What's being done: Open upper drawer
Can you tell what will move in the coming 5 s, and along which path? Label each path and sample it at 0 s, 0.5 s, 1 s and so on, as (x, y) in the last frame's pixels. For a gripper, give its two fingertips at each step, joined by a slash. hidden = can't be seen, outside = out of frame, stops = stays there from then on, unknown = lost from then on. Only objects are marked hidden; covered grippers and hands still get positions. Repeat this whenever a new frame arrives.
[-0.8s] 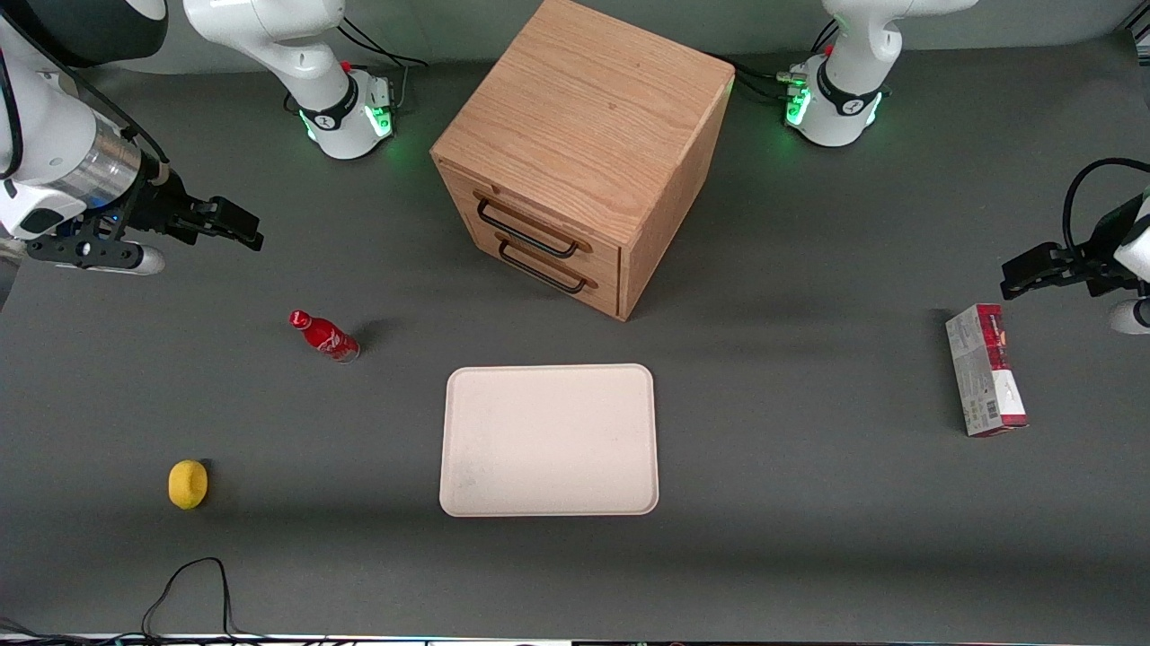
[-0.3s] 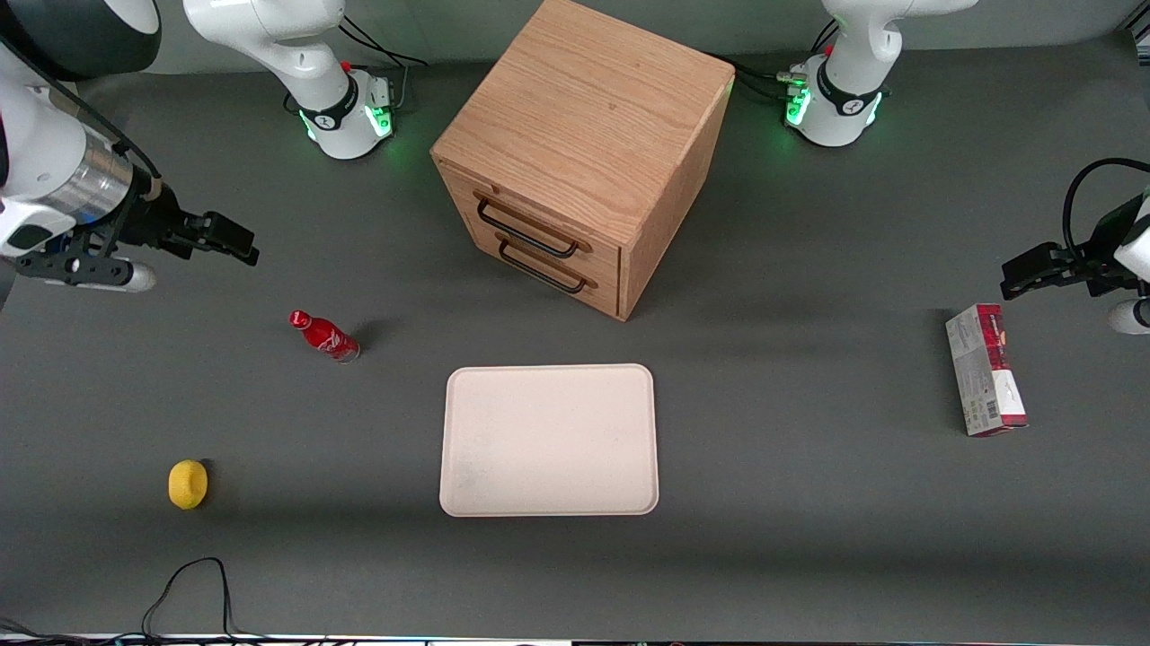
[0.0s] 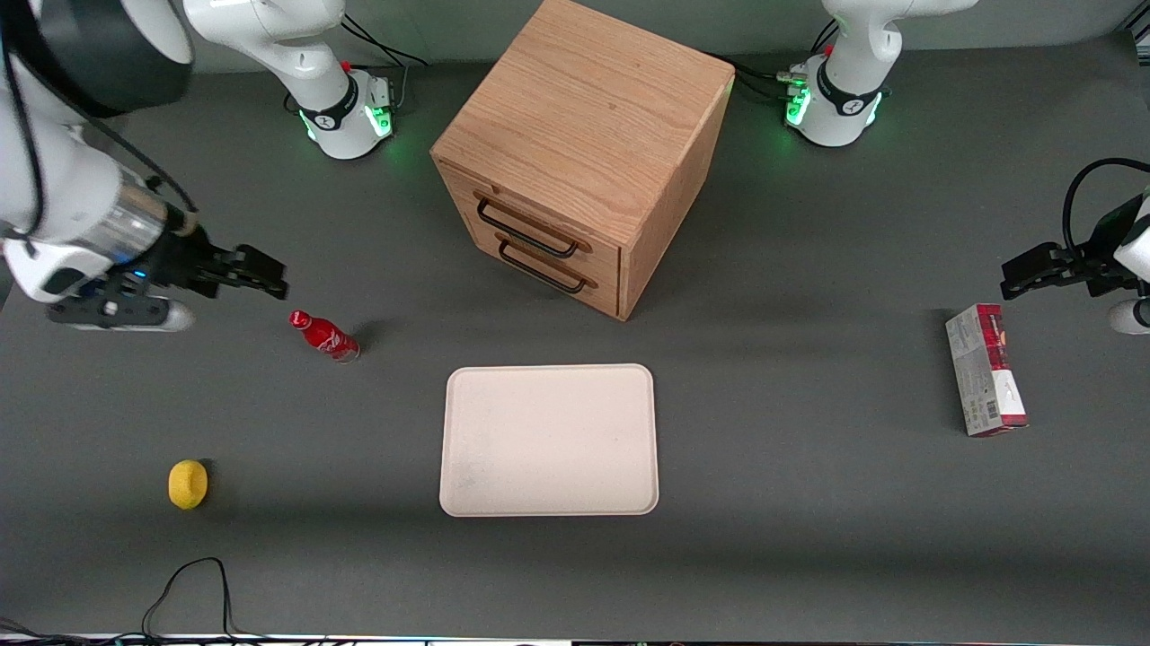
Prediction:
wooden upper drawer with black handle: (573, 154) (573, 154) (573, 154) (573, 154) (573, 154) (573, 154) (571, 157) (568, 163) (548, 197) (530, 226) (514, 252)
gripper: (223, 293)/(287, 294) (380, 285)/(442, 265) (468, 246)/(517, 206) (484, 259)/(521, 212) (493, 270)/(527, 224) (485, 278)/(518, 232) (484, 279)/(516, 232) (479, 286)/(511, 240) (452, 323)/(485, 276) (430, 354)/(466, 308) (400, 388)/(438, 342)

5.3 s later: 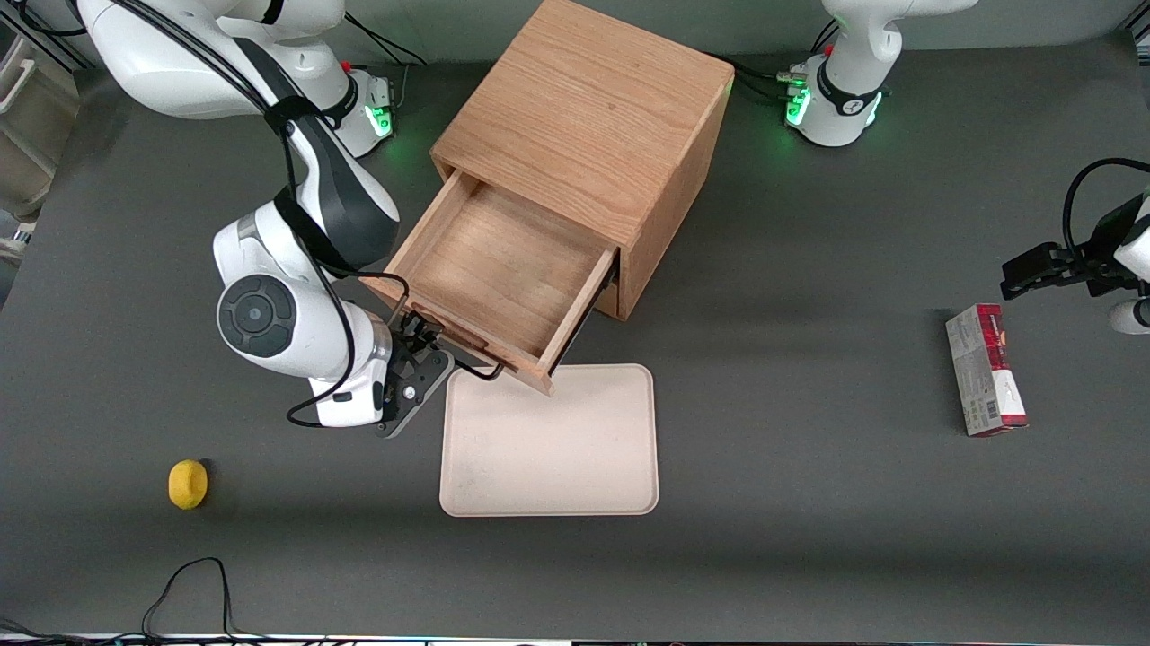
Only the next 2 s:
gripper: (397, 393)/(435, 347) (337, 362)/(394, 333) (186, 329)/(256, 331) (168, 255)/(232, 262) (159, 243)/(224, 251)

